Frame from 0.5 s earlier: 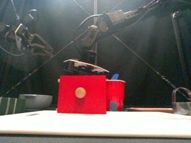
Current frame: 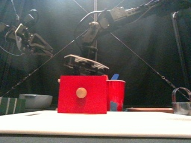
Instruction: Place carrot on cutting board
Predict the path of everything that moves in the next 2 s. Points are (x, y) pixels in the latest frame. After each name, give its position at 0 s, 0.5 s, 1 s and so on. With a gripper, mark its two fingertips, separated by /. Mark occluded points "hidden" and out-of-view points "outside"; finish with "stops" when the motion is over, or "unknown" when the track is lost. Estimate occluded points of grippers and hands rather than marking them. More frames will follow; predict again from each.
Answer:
orange toy carrot: hidden (85, 84) (86, 66) (115, 58) (131, 54)
robot's right gripper: (77, 96)/(91, 98) (75, 76)/(88, 80) (76, 59)/(88, 64) (92, 43)/(105, 50) (116, 49)/(136, 57)

